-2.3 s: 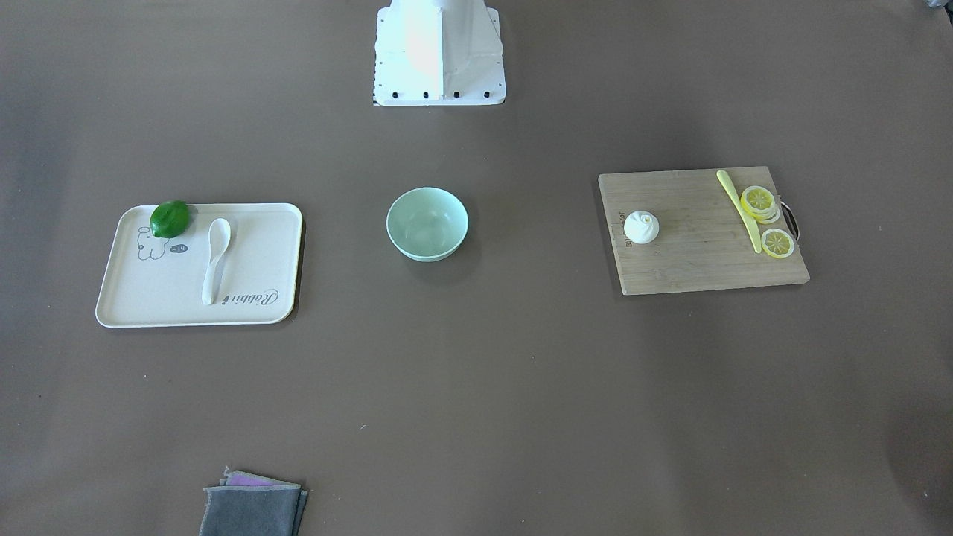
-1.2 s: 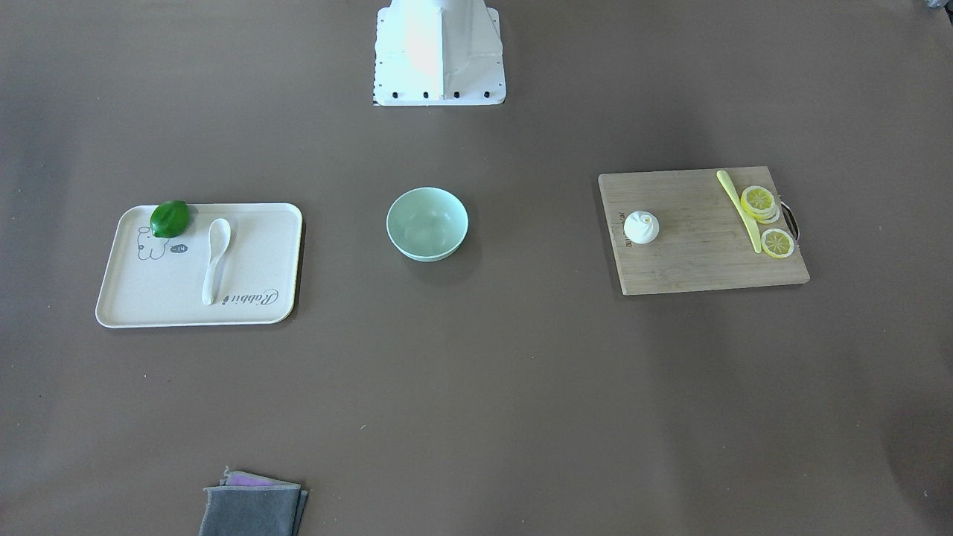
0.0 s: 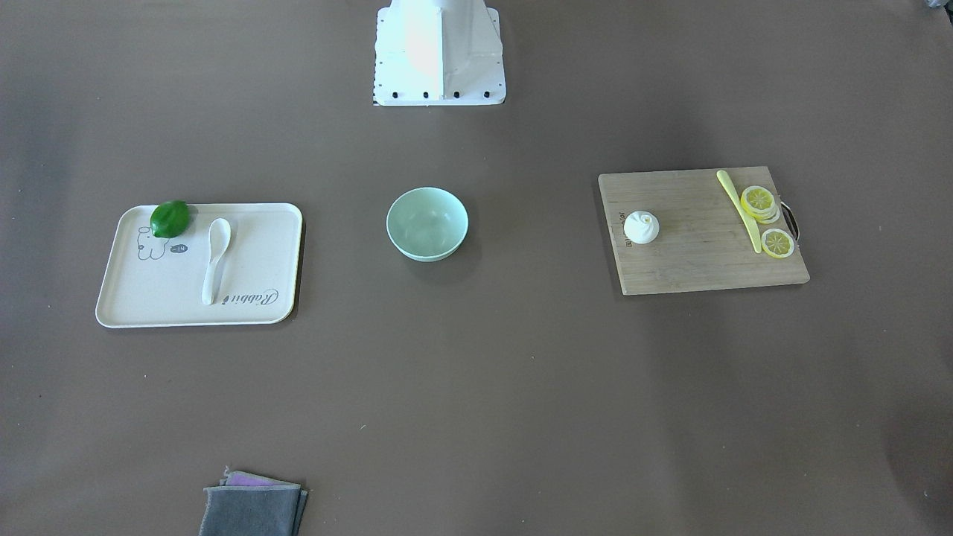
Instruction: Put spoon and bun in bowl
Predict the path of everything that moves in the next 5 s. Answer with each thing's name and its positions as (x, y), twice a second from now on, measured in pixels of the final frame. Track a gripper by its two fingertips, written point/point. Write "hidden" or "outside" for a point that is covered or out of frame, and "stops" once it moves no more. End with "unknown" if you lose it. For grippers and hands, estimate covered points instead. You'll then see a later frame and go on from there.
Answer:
white bun: (640, 226) (640, 226) (640, 226) (640, 226) (640, 226) (640, 226) (640, 226) (640, 226) (638, 226) (625, 225) (601, 221)
robot's left gripper: outside outside outside outside/(928, 211) (824, 254)/(768, 227) (718, 253)/(667, 229) (674, 237)/(627, 215) (674, 239)/(629, 219) (674, 235)/(632, 216) (639, 224)/(620, 214) (609, 203)/(603, 199)
robot's right gripper: outside outside outside outside outside (68, 238)/(3, 256) (127, 243)/(67, 260) (163, 249)/(106, 266) (186, 245)/(131, 260) (190, 245)/(134, 259) (195, 248)/(140, 262)

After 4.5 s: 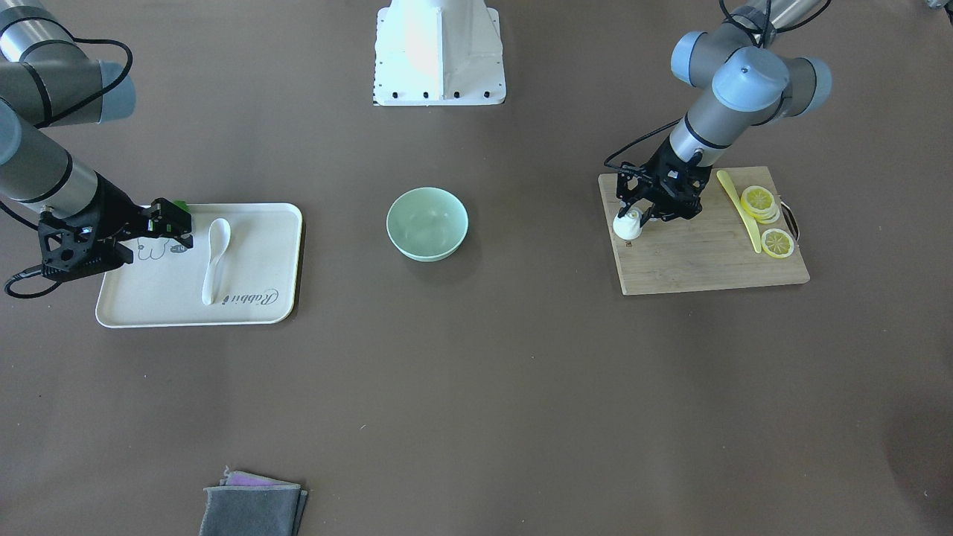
white bun: (627, 225) (603, 221) (578, 218) (555, 215) (536, 221) (518, 227) (486, 221) (449, 215) (432, 225) stops
white spoon: (216, 258) (216, 258) (216, 258) (215, 258) (211, 258) (207, 259) (205, 256) (222, 248) (271, 234) (319, 222) (367, 210)
robot's left gripper: (640, 225)/(620, 215) (611, 203)/(604, 199) (574, 206)/(568, 202) (562, 211)/(557, 208) (545, 211)/(540, 209) (523, 223)/(518, 221) (500, 221)/(494, 219) (452, 208)/(446, 206) (440, 223)/(413, 213) (452, 226)/(400, 207) (501, 246)/(448, 226)
robot's right gripper: (190, 245)/(134, 259) (195, 247)/(139, 261) (221, 265)/(166, 272) (240, 267)/(186, 272) (235, 268)/(193, 271) (220, 271)/(208, 272) (211, 273)/(201, 274) (225, 263)/(215, 264) (283, 247)/(273, 248) (342, 226)/(332, 227) (375, 213)/(365, 215)

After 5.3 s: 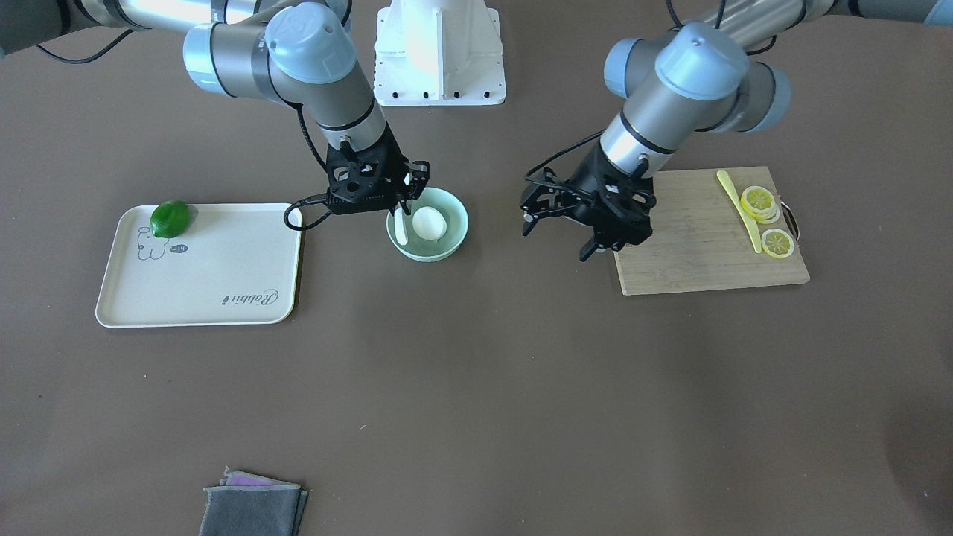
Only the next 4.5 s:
white spoon: (399, 203) (420, 215) (418, 220) stops
robot's left gripper: (583, 258)/(531, 234) (666, 261)/(613, 235) (700, 266)/(646, 237) (810, 273)/(750, 247) outside/(908, 236) outside outside outside outside outside
robot's right gripper: (409, 211)/(399, 213) (433, 224)/(414, 226) (435, 231)/(382, 237) (326, 221)/(268, 236) (174, 201)/(113, 213) (44, 204)/outside outside outside outside outside

